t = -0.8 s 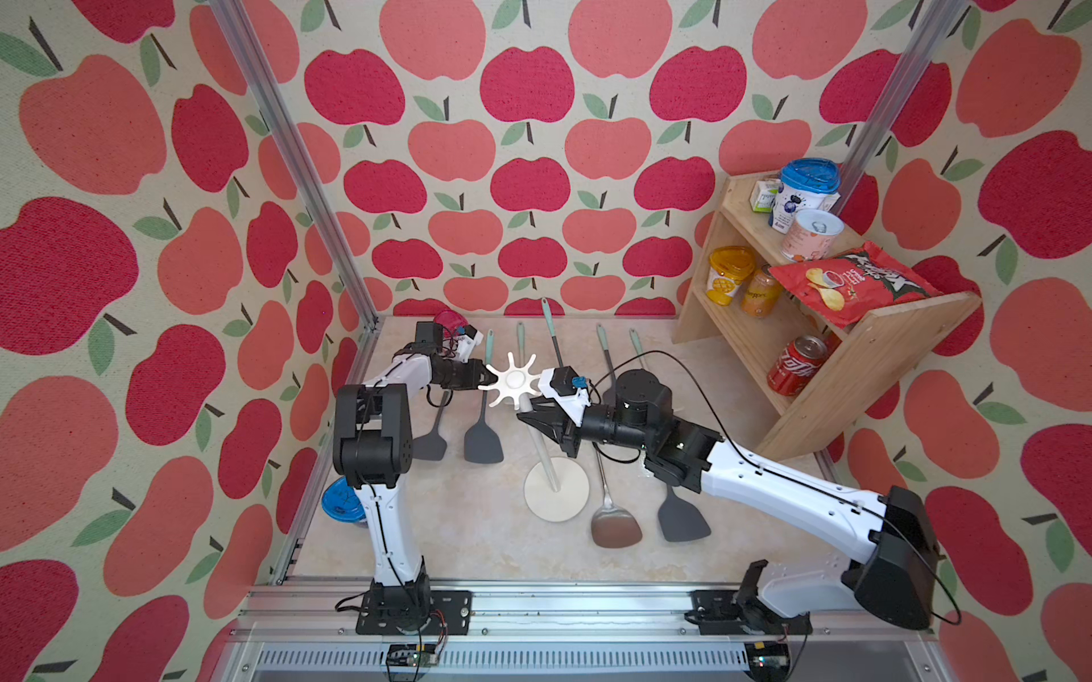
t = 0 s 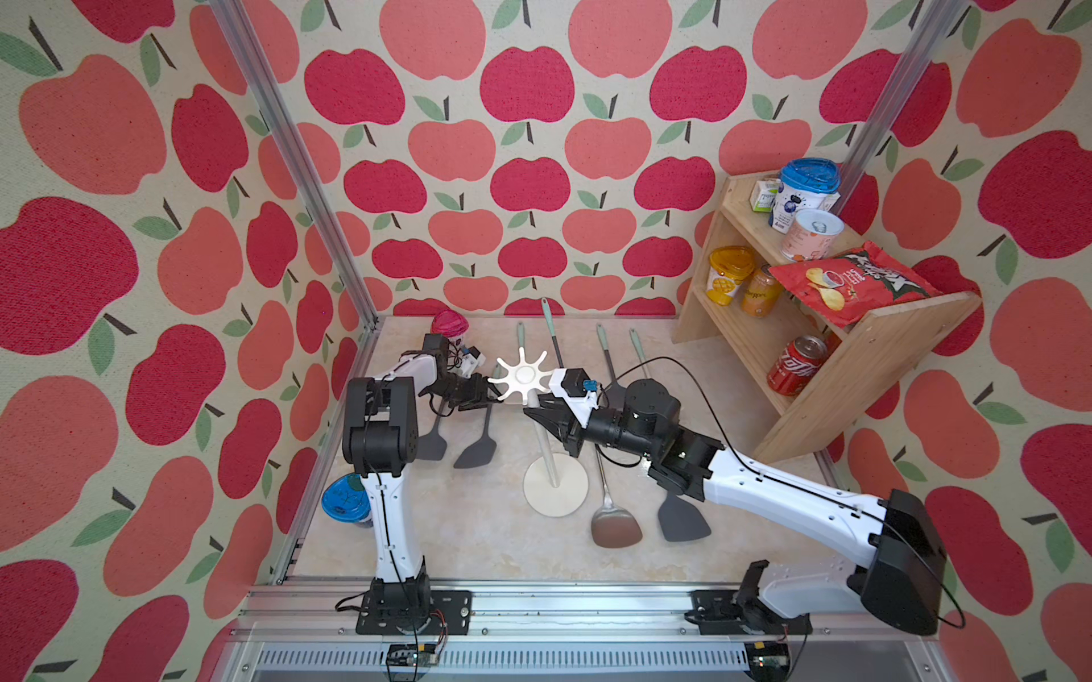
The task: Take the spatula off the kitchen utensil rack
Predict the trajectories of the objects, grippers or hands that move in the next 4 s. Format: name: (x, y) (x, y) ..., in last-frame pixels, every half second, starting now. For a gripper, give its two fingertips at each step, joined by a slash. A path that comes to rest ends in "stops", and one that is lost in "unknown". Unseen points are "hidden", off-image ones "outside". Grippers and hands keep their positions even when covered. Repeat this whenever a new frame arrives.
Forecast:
robot's left gripper: (489, 403)/(503, 398) (486, 379)/(506, 379) (489, 373)/(509, 374) (488, 371)/(511, 377) (469, 367)/(503, 377) (443, 386)/(480, 393) (425, 401)/(465, 403) (426, 410)/(466, 413) (432, 403)/(470, 408)
robot's right gripper: (524, 409)/(529, 399) (531, 410)/(536, 401) (546, 416)/(557, 393) (577, 407)/(603, 376) (662, 381)/(705, 369) (699, 412)/(741, 418) (692, 421)/(734, 422) (693, 412)/(735, 412) (693, 411)/(735, 411)

